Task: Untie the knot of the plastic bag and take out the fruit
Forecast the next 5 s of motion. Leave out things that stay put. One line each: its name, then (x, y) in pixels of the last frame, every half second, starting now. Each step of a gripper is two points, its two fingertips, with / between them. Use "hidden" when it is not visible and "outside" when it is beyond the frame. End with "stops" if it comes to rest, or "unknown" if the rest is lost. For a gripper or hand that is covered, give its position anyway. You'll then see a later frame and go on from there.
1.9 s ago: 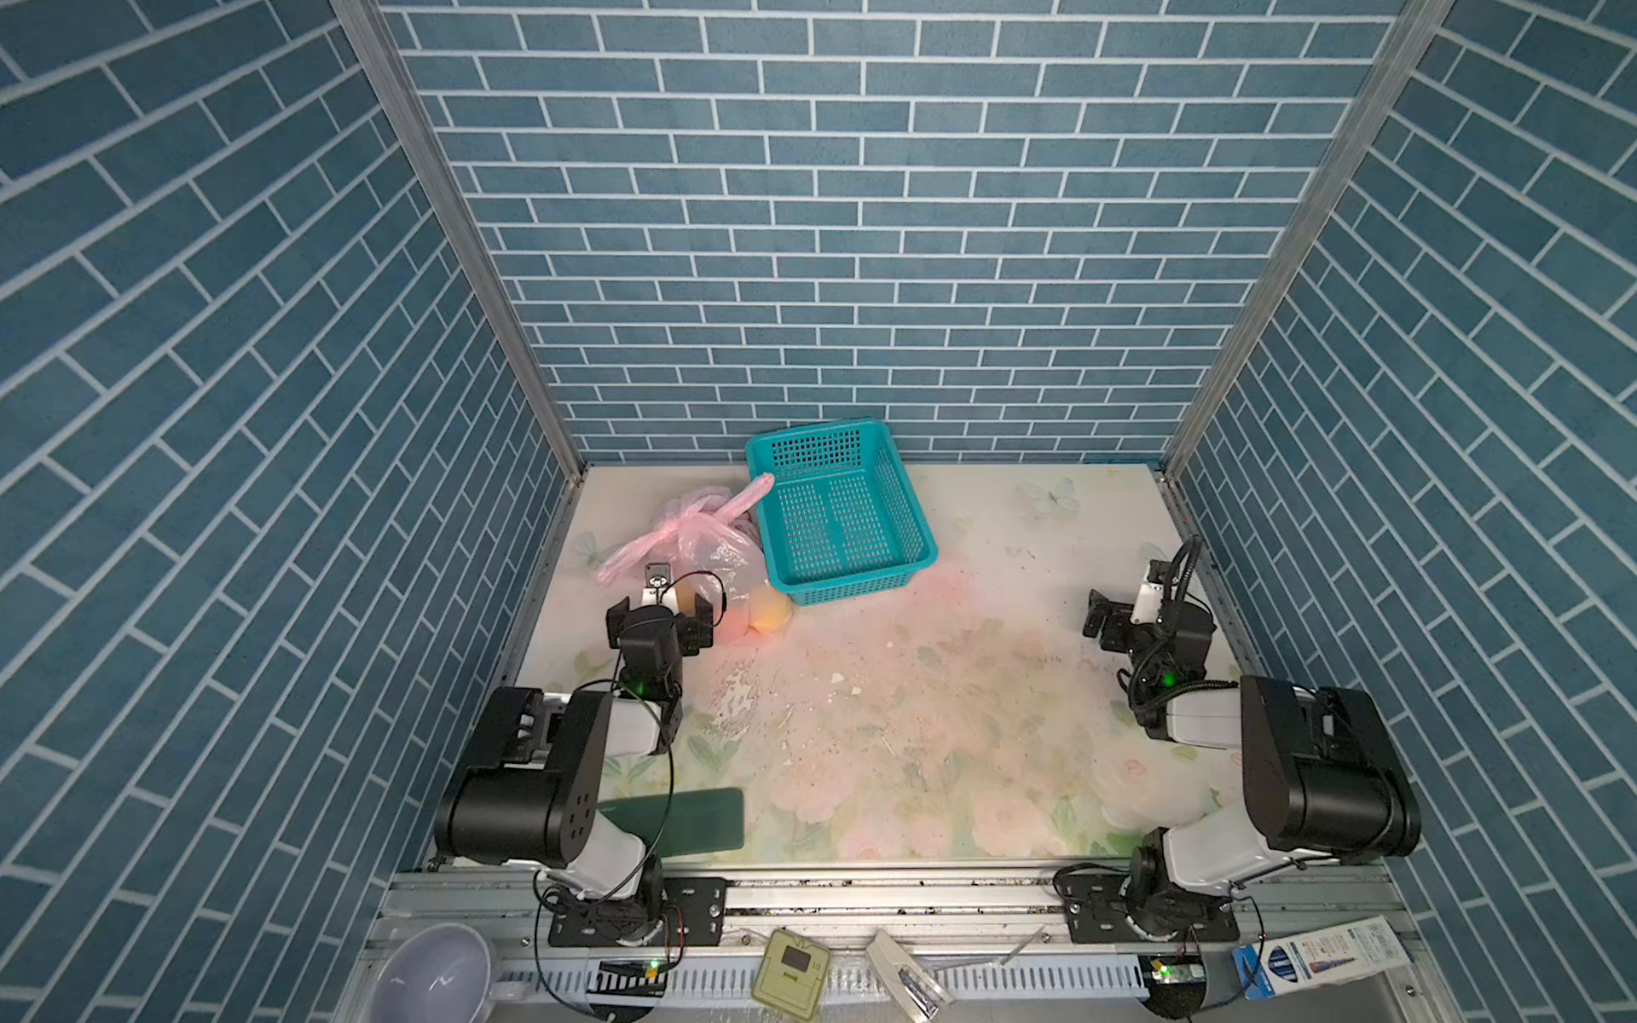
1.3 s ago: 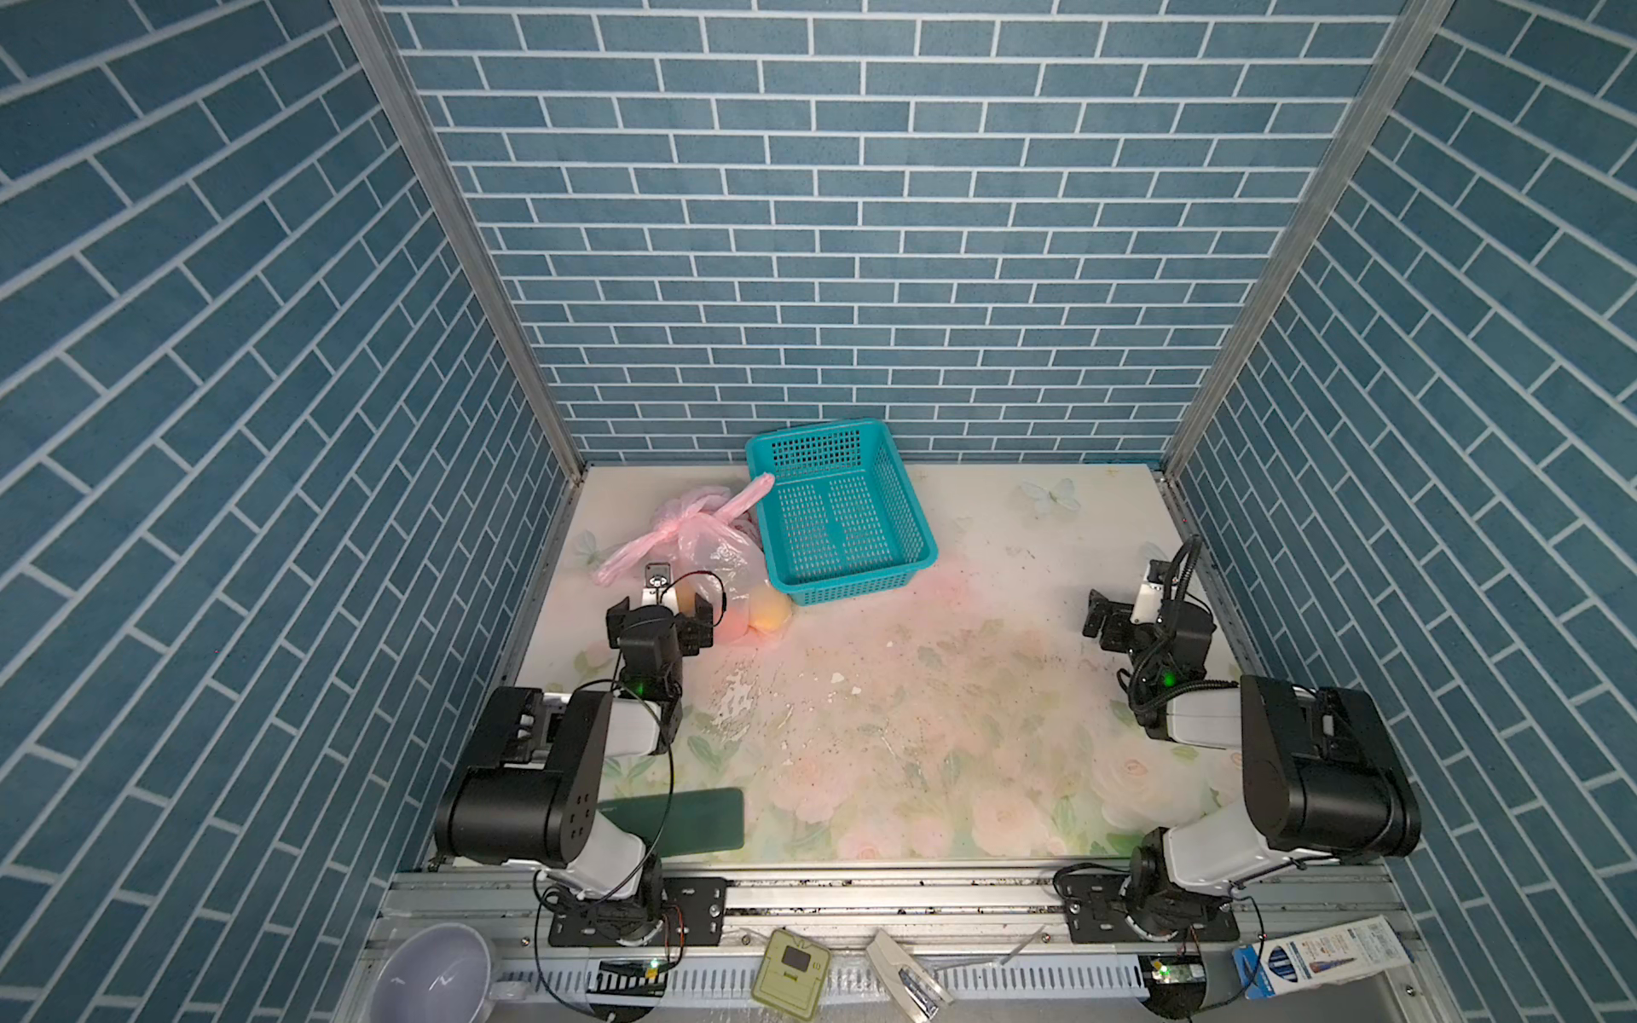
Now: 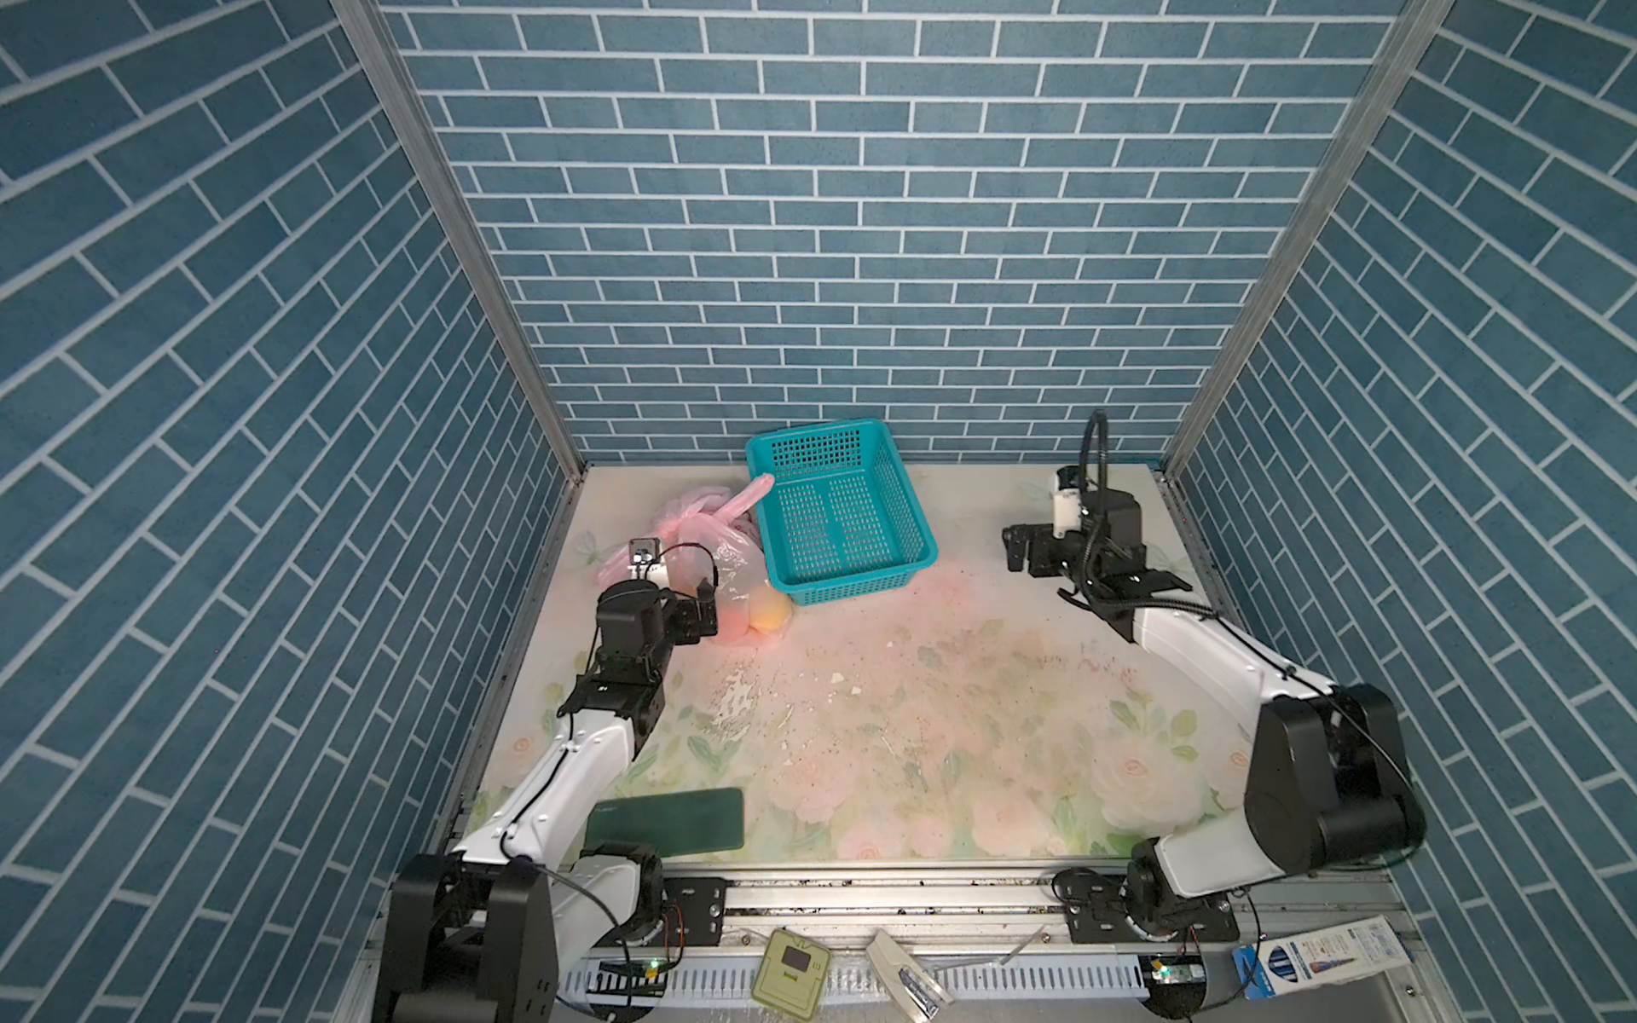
teal plastic basket: (839, 511) (839, 511) (839, 511) (892, 523) (959, 537) (972, 540) (972, 540) (979, 531) (1042, 530) (1111, 529) (1119, 527)
left gripper: (619, 593)/(711, 588) (652, 604)/(737, 601) (657, 601)/(743, 599) (657, 601)/(744, 598) (662, 599)/(748, 596) (662, 598)/(749, 596) (662, 598)/(749, 596) (662, 598)/(749, 596) (662, 598)/(749, 596) (664, 598)/(751, 595) (654, 546)/(741, 544)
right gripper: (1010, 535)/(1090, 537) (905, 504)/(975, 506) (915, 522)/(938, 522) (967, 551)/(984, 551) (1026, 574)/(1044, 574) (973, 527)/(1034, 527) (885, 539)/(953, 535) (887, 552)/(921, 549) (951, 552)/(972, 549) (1016, 542)/(1038, 540) (1018, 542)/(1068, 540)

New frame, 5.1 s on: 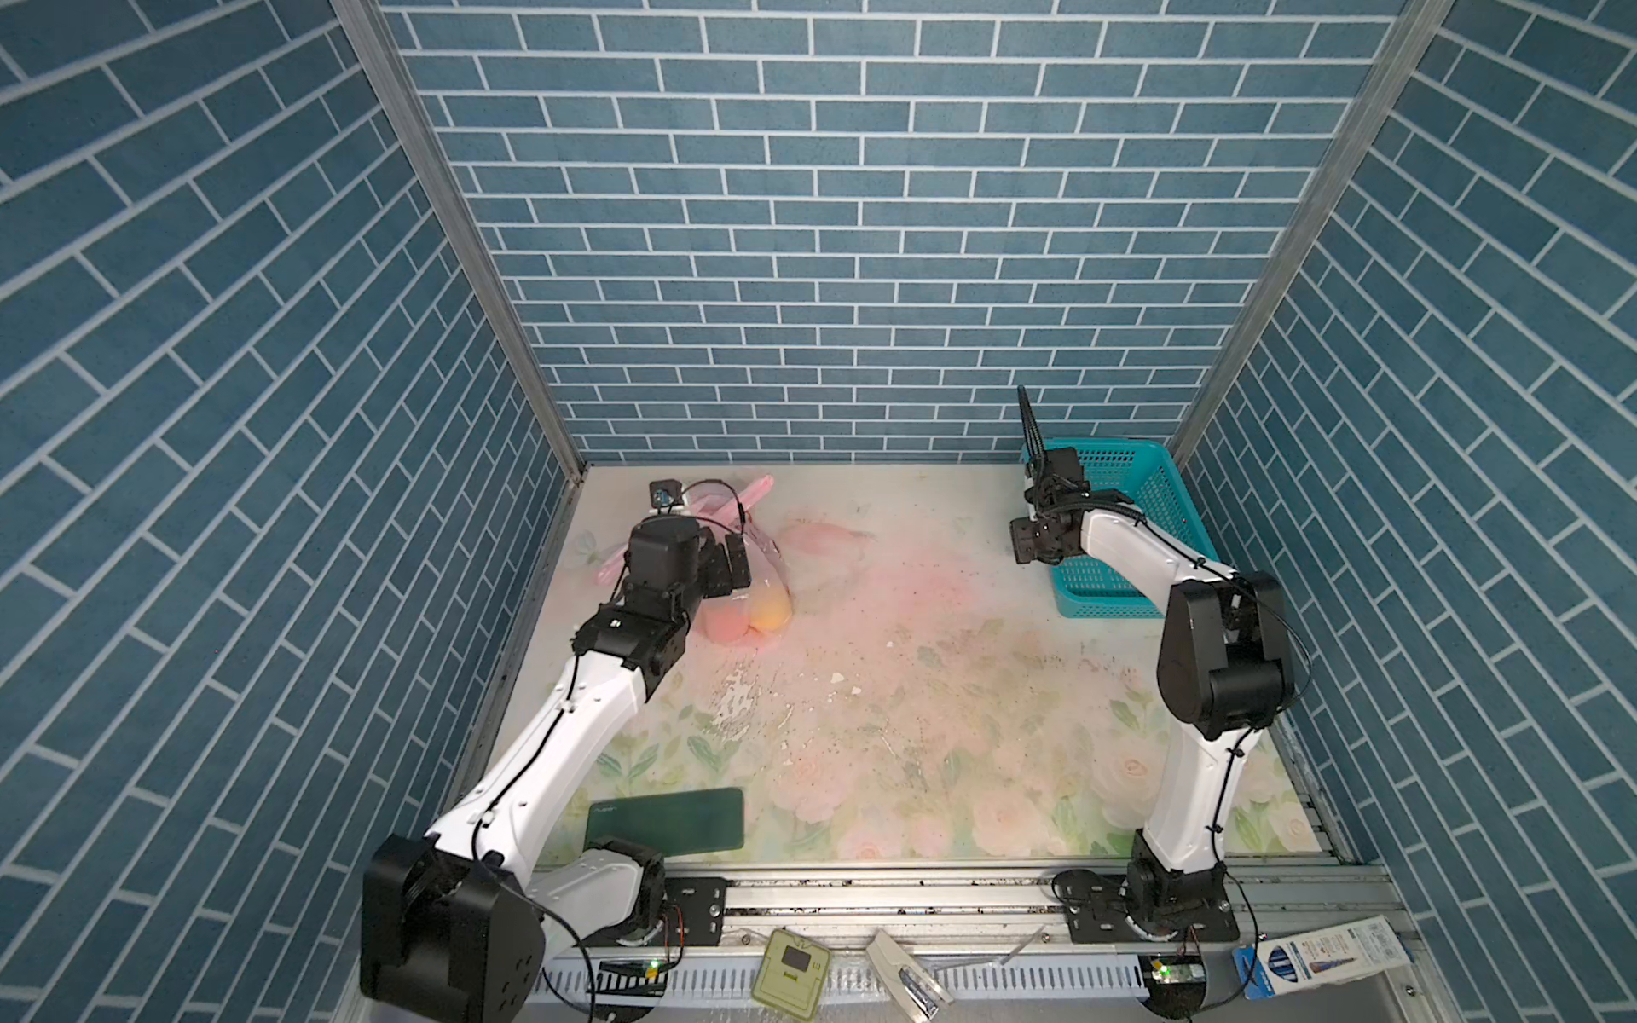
pink plastic bag of fruit: (719, 570) (719, 570) (726, 575) (799, 594) (867, 659) (891, 704) (892, 708) (893, 708) (896, 708) (902, 707) (910, 699)
left gripper: (652, 540)/(739, 537) (680, 511)/(744, 511) (706, 532)/(724, 532) (788, 550)/(804, 552) (864, 619)/(878, 617) (883, 672)/(899, 665) (864, 702)/(881, 696) (852, 716)/(867, 711) (863, 704)/(878, 699) (898, 690)/(914, 683) (900, 702)/(915, 696)
right gripper: (1018, 542)/(1072, 540) (1031, 517)/(1100, 517) (1033, 529)/(1102, 529) (1035, 537)/(1104, 537) (1031, 543)/(1096, 544) (987, 572)/(1037, 586) (933, 617)/(978, 637) (917, 637)/(963, 657) (933, 646)/(975, 670) (953, 651)/(985, 679) (958, 648)/(985, 673)

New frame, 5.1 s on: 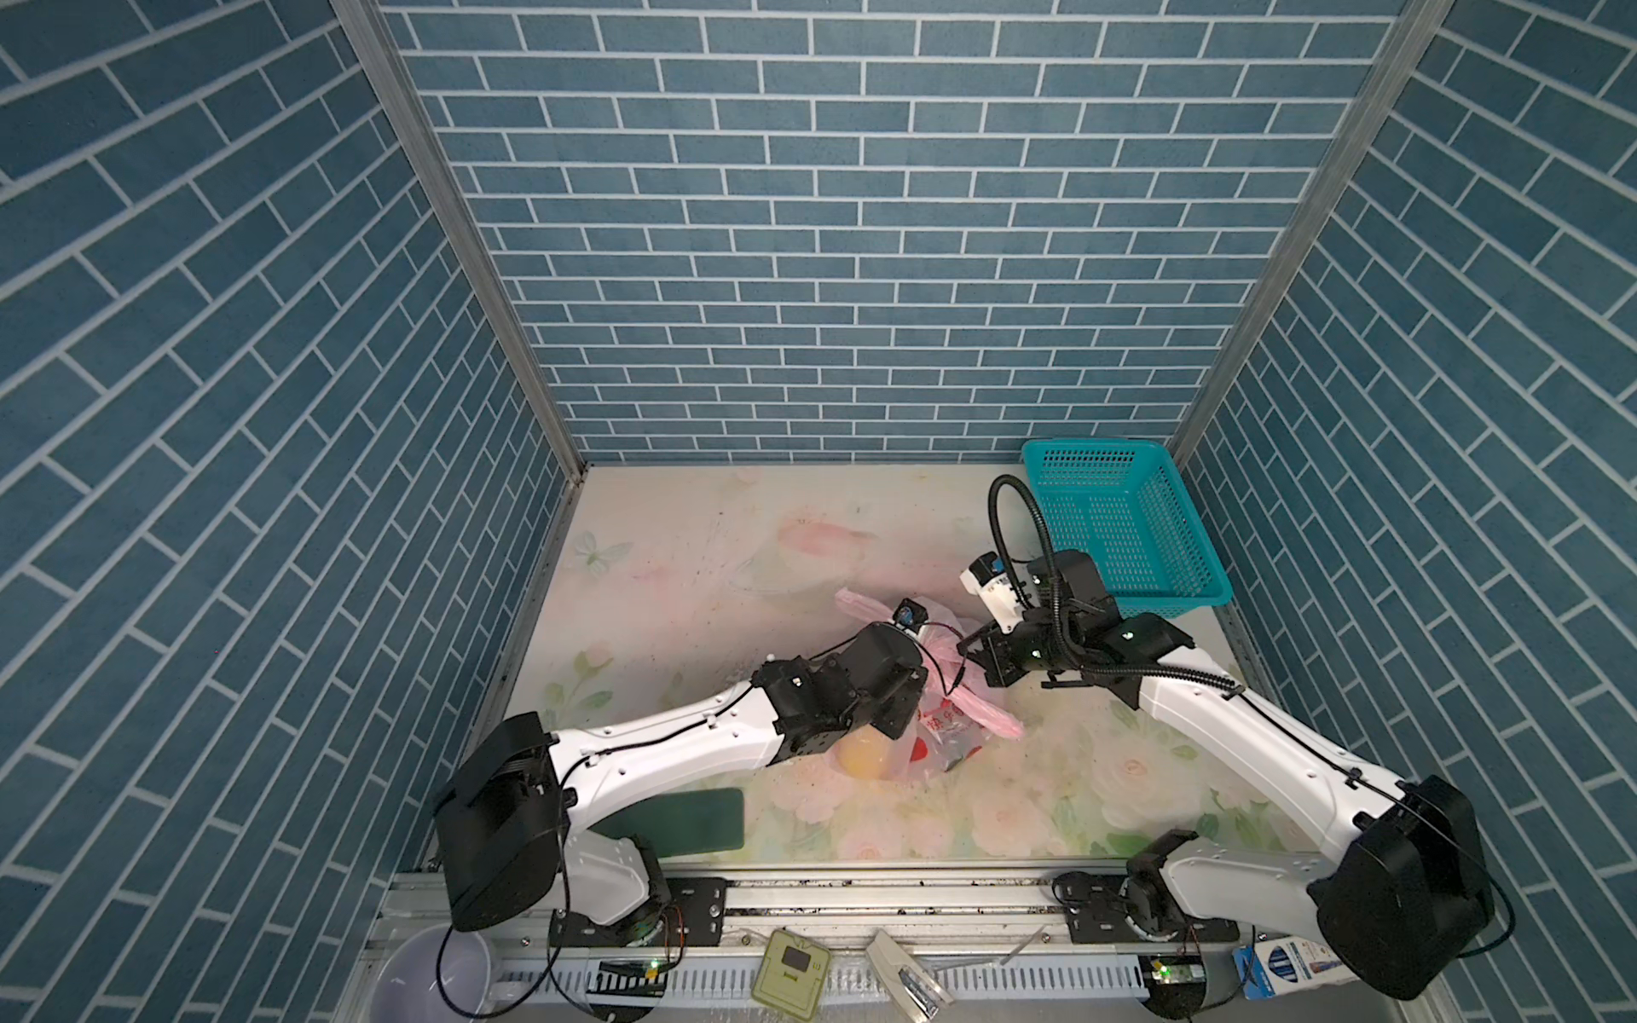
pink plastic bag of fruit: (911, 698) (921, 683) (923, 678) (930, 680) (933, 676) (935, 675) stops
left gripper: (900, 703)/(916, 698) (870, 716)/(885, 711) (824, 724)/(839, 719) (828, 653)/(884, 719) (868, 643)/(929, 731) (864, 648)/(926, 732) (847, 653)/(904, 732) (842, 656)/(896, 733) (833, 653)/(894, 732) (852, 629)/(915, 706) (864, 619)/(923, 691)
right gripper: (959, 647)/(985, 673) (977, 647)/(992, 662) (1028, 632)/(1039, 650) (1030, 634)/(1039, 650) (1029, 622)/(1036, 637) (1030, 619)/(1037, 634) (1008, 616)/(1032, 641) (980, 611)/(1018, 646) (968, 606)/(1004, 643) (959, 599)/(1000, 637) (976, 601)/(1007, 627)

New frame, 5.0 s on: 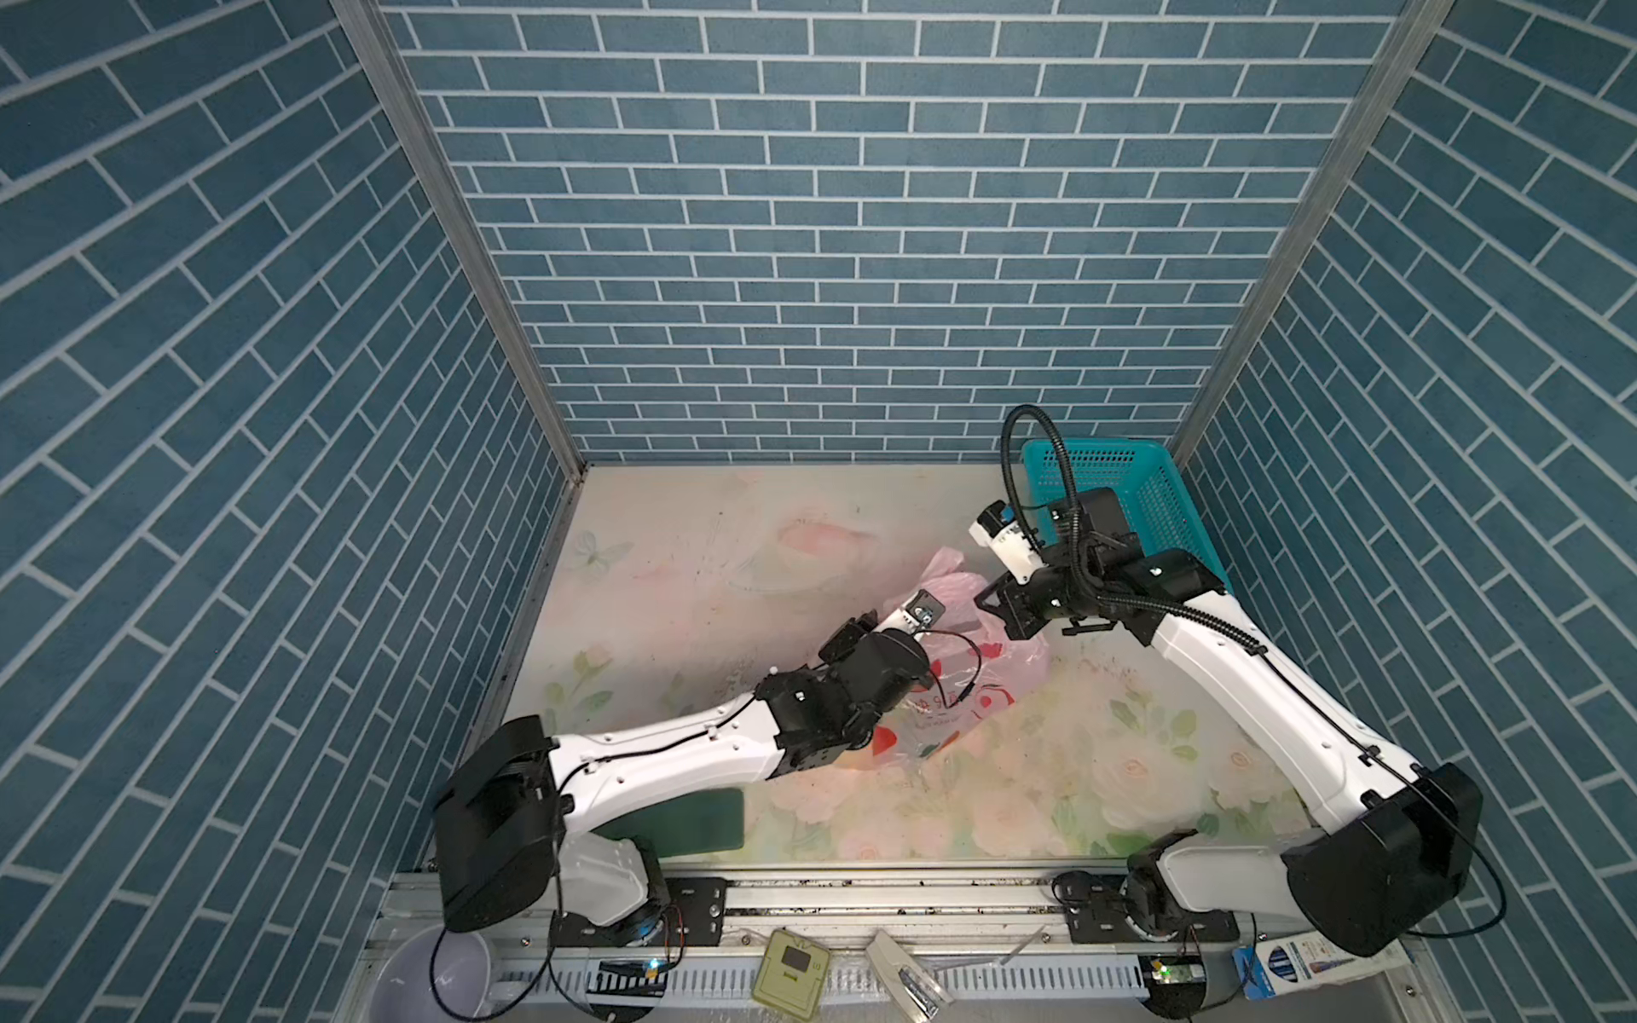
pink plastic bag of fruit: (941, 665) (936, 662) (926, 690) (918, 709) (916, 711) (915, 711) (914, 714) (915, 720) (920, 719) stops
left gripper: (864, 619)/(923, 691) (847, 644)/(862, 652) (817, 683)/(832, 686) (808, 684)/(835, 691) (793, 615)/(879, 642) (794, 616)/(884, 653) (780, 659)/(842, 680) (816, 696)/(842, 704) (832, 705)/(850, 710) stops
right gripper: (977, 601)/(1008, 627) (1015, 581)/(1028, 593) (1020, 625)/(1032, 636) (1003, 668)/(1015, 678) (1003, 668)/(1015, 678) (1007, 667)/(1019, 677) (1009, 669)/(1027, 683) (1006, 678)/(1037, 704) (973, 631)/(1016, 661) (923, 652)/(975, 679) (904, 670)/(948, 691)

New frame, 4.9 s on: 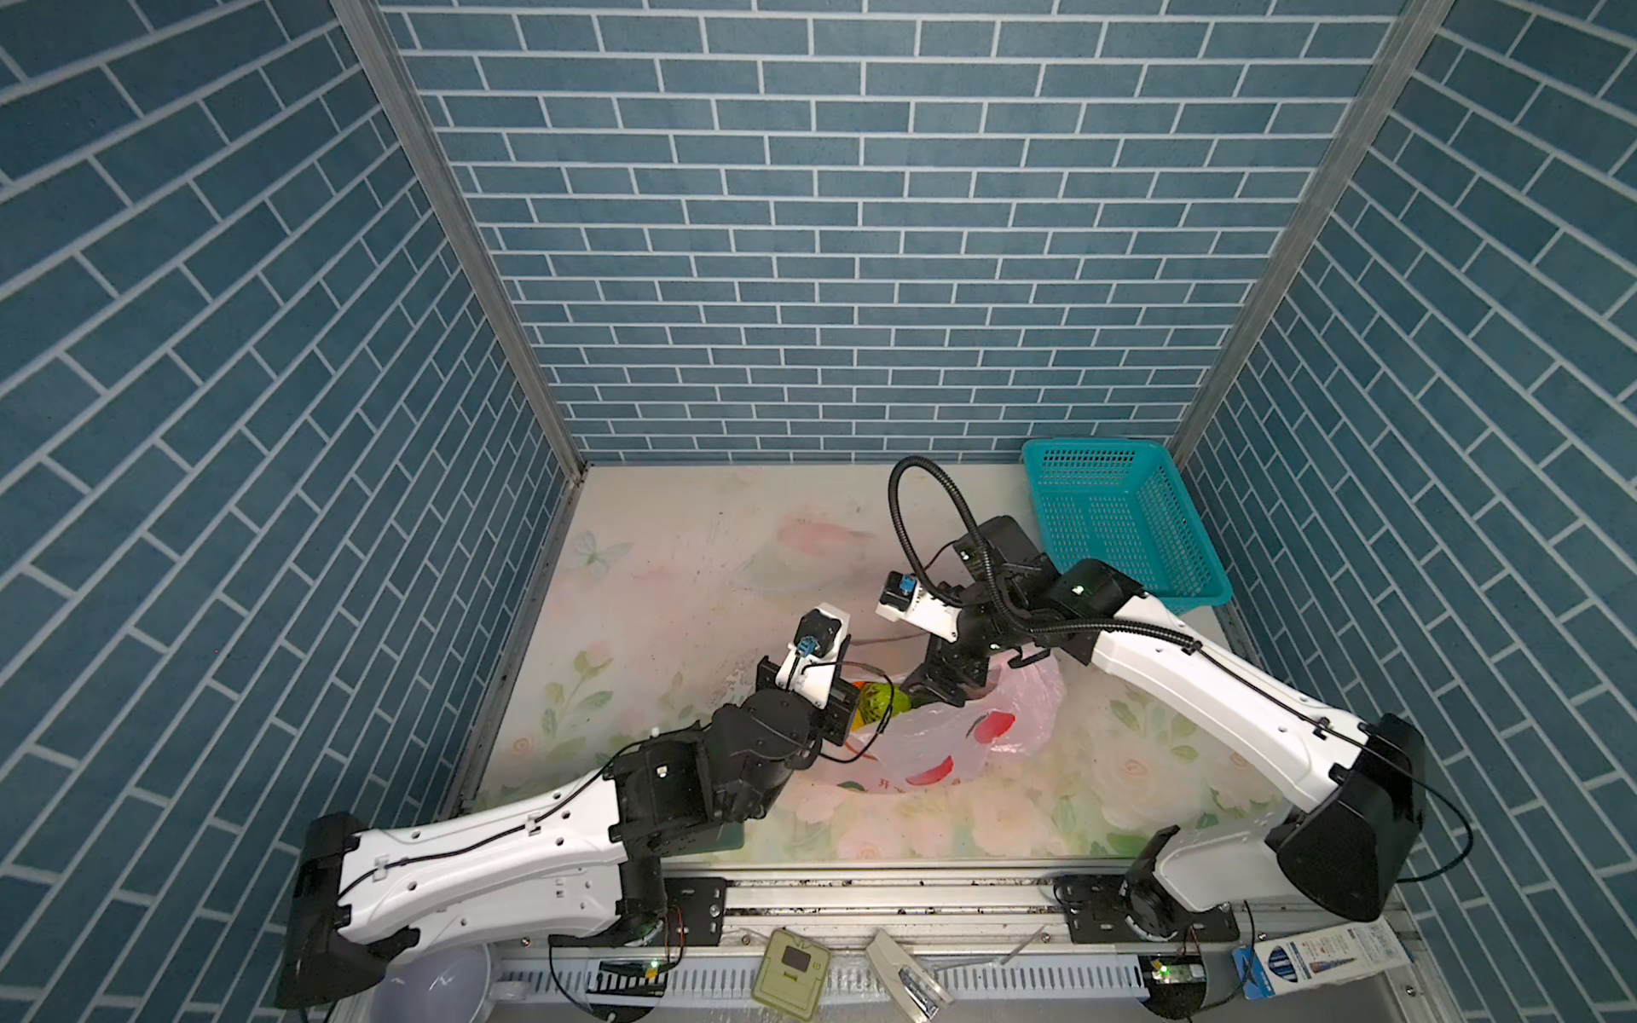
pink plastic bag of fruit: (926, 714) (931, 709) (935, 691) (934, 676) (931, 664) (923, 660) (923, 665) (921, 662) stops
left gripper: (834, 701)/(852, 706) (823, 700)/(849, 706) (738, 671)/(830, 685) (731, 638)/(849, 674) (722, 628)/(852, 666) (683, 568)/(808, 578) (826, 583)/(888, 598) (877, 609)/(931, 637) (885, 616)/(905, 627) stops
right gripper: (903, 683)/(954, 706) (911, 624)/(928, 637) (932, 588)/(948, 603) (932, 574)/(947, 590) (941, 559)/(957, 576) (931, 555)/(946, 573) (926, 558)/(941, 575) stops

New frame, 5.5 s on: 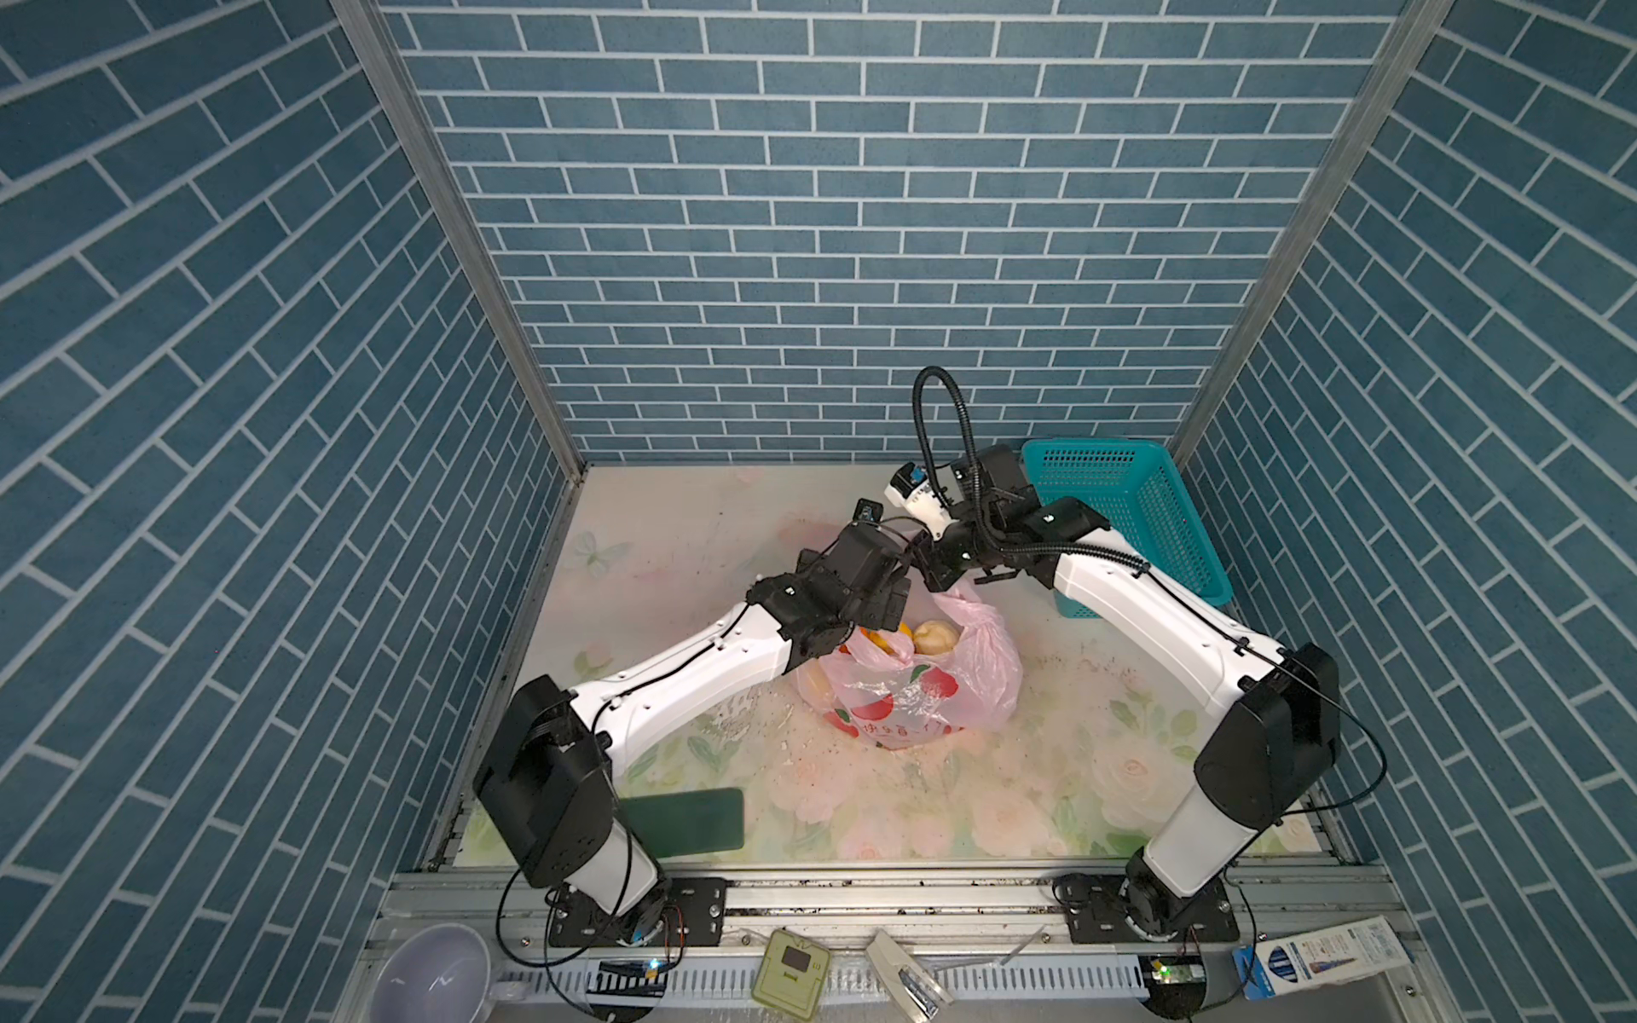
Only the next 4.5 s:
left gripper: (877, 609)/(895, 616) (835, 614)/(853, 621) (802, 620)/(820, 626) (808, 628)/(826, 633) (813, 636)/(831, 641) (836, 660)/(854, 662) (830, 654)/(848, 657) (825, 655)/(843, 658) (822, 672)/(840, 674) (821, 683)/(839, 685)
right gripper: (916, 555)/(931, 573) (904, 551)/(932, 571) (897, 551)/(939, 575) (898, 582)/(953, 607) (891, 629)/(926, 651) (959, 588)/(975, 609) (900, 624)/(926, 649) (907, 691)/(935, 724) (887, 665)/(919, 703) (875, 632)/(898, 665)

